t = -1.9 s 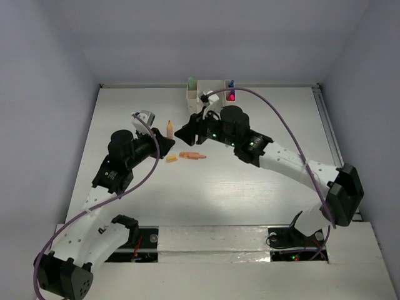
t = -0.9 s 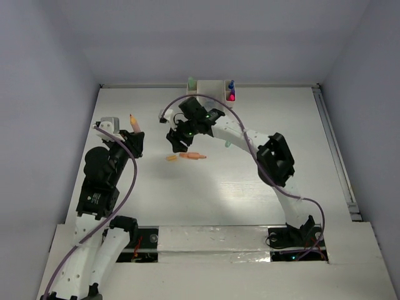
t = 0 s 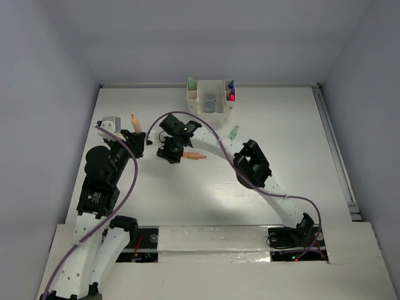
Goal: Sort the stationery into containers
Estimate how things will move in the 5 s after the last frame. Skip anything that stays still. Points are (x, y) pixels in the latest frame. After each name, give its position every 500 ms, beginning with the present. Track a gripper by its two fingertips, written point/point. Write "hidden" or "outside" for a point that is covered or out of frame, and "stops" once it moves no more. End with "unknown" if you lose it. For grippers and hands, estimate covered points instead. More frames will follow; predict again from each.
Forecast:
yellow-orange highlighter body: (136, 126) (137, 126) (154, 131) (167, 139) (177, 144) (178, 142) (178, 142) (177, 141) (181, 139) (183, 137) (187, 139)
yellow-orange highlighter cap: hidden hidden hidden hidden (184, 118) (176, 119) (171, 119) (171, 119) (174, 116) (177, 118) (183, 123)
robot's left gripper: (141, 132)/(143, 132) (142, 132)/(144, 132) (167, 136)/(169, 137) (182, 148)/(182, 150) (181, 148)/(182, 150) (183, 145)/(183, 147) (183, 146)/(184, 148) (182, 144)/(183, 146) (185, 141)/(186, 143) (188, 138)/(188, 140) (191, 142)/(191, 144)
robot's right gripper: (171, 163)/(172, 156) (168, 160)/(168, 156) (189, 111)/(192, 108) (183, 108)/(182, 106) (182, 119)/(179, 116) (173, 122)/(171, 119) (169, 121)/(167, 119) (169, 120)/(167, 119) (172, 120)/(170, 119) (175, 123)/(173, 121) (182, 128)/(180, 126)

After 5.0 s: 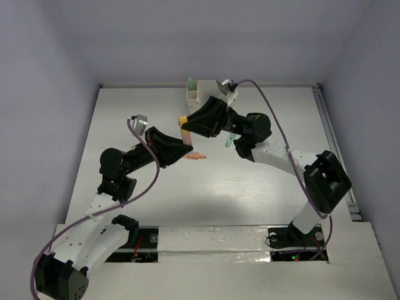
yellow-orange highlighter body: (187, 139) (190, 143) (193, 147) (197, 148) (193, 147) (190, 146) (190, 148) (191, 142) (190, 113) (192, 89) (194, 74)
yellow-orange highlighter cap: (183, 123) (186, 126) (192, 130) (199, 131) (192, 131) (188, 131) (189, 133) (190, 127) (192, 98) (195, 76) (196, 63)
robot's left gripper: (190, 142)/(191, 144) (195, 144)/(195, 146) (197, 149)/(197, 150) (200, 149)/(200, 151) (196, 151)/(197, 153) (193, 148)/(194, 150) (195, 152)/(195, 154) (194, 148)/(195, 150) (163, 139)/(181, 153) (150, 137)/(172, 145) (151, 137)/(172, 144)
robot's right gripper: (181, 128)/(179, 126) (185, 130)/(184, 128) (188, 135)/(186, 133) (196, 138)/(194, 136) (188, 138)/(187, 136) (187, 144)/(189, 129) (180, 141)/(184, 130) (182, 137)/(182, 135) (185, 87)/(187, 85) (187, 64)/(190, 63) (189, 70)/(192, 69)

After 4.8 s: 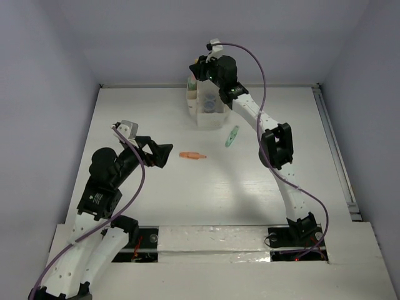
yellow-orange highlighter body: (194, 74) hidden hidden (195, 86) stops
yellow-orange highlighter cap: (196, 63) hidden hidden (195, 80) stops
translucent green correction tape: (232, 136) (232, 136) (232, 136) (232, 136) (232, 136) (231, 137) (231, 138) (220, 145) (201, 161) (195, 164) (197, 163)
robot's left gripper: (151, 137)/(172, 144) (150, 137)/(172, 144) (150, 136)/(171, 143) (150, 137)/(171, 144) (149, 138)/(170, 145) (150, 138)/(171, 145) (155, 139)/(175, 146) (171, 145)/(185, 148) (181, 150)/(189, 148) (183, 151)/(189, 150) (185, 153)/(187, 152)
robot's right gripper: (189, 67)/(192, 66) (189, 77)/(193, 76) (188, 83)/(201, 77) (228, 104)/(231, 104) (225, 141)/(243, 141) (225, 142)/(233, 142) (234, 150)/(238, 149) (220, 157)/(223, 155) (208, 171)/(210, 168) (204, 173)/(206, 170) (204, 171)/(206, 168)

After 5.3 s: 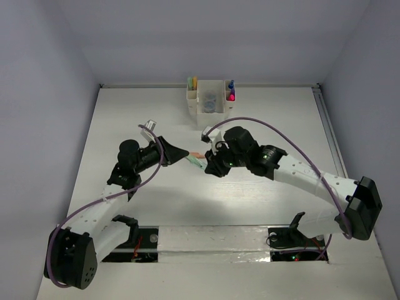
translucent green correction tape: (197, 162) (197, 161) (199, 161) (198, 158) (192, 147) (193, 145) (197, 146) (193, 139) (192, 139) stops
robot's left gripper: (186, 152)/(188, 151) (187, 149)/(188, 149) (191, 152)/(192, 151) (191, 149)/(192, 149) (185, 138)/(186, 138) (183, 133)/(184, 133) (191, 139)/(192, 139) (183, 131)/(184, 131) (181, 131)/(181, 132) (179, 132)/(179, 133) (179, 136)/(179, 138)
robot's right gripper: (205, 171)/(207, 168) (201, 169)/(203, 165) (201, 167)/(203, 163) (200, 162)/(203, 159) (194, 150)/(196, 146) (191, 144)/(193, 140) (195, 136)/(206, 122) (198, 136)/(213, 127) (191, 139)/(199, 132) (191, 142)/(193, 138) (192, 145)/(193, 143)

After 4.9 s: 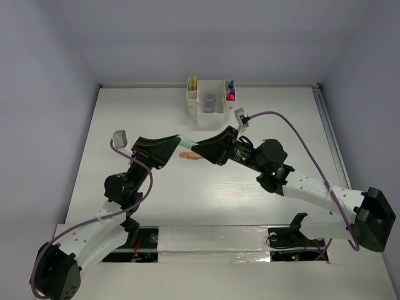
translucent green correction tape: (189, 144) (191, 120) (194, 97) stops
robot's left gripper: (179, 136)/(179, 137) (154, 133)/(166, 139) (156, 139)/(178, 144) (149, 138)/(171, 143) stops
robot's right gripper: (192, 144)/(193, 143) (203, 113)/(204, 112) (194, 92)/(196, 91) (195, 99)/(197, 99) (194, 97)/(196, 96) (194, 98)/(197, 97) (194, 98)/(196, 97) (192, 97)/(196, 95) (200, 105)/(203, 104) (189, 154)/(198, 149) (186, 159)/(192, 154)

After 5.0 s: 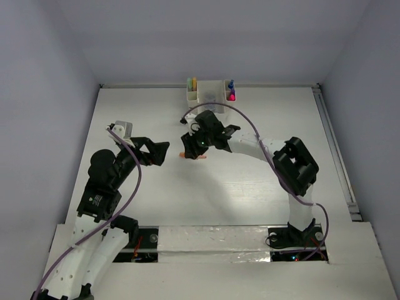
salmon-orange highlighter: (193, 156) (193, 156) (194, 157) (197, 158) (198, 147) (194, 145) (191, 147) (191, 148) (193, 144) (195, 133) (197, 130)
robot's left gripper: (147, 137)/(168, 142) (144, 137)/(166, 141) (142, 137)/(164, 140) (145, 137)/(166, 140) (162, 150)/(177, 150) (172, 149)/(180, 147) (176, 144)/(183, 141) (177, 144)/(184, 141) (179, 146)/(185, 144) (186, 156)/(193, 156) (180, 148)/(189, 150)
robot's right gripper: (185, 157)/(191, 152) (182, 158)/(188, 148) (182, 157)/(184, 152) (185, 158)/(187, 155) (184, 140)/(186, 136) (183, 137)/(185, 134) (180, 140)/(181, 137) (179, 142)/(181, 138) (179, 138)/(181, 135) (183, 120)/(185, 117) (185, 117)/(187, 114)

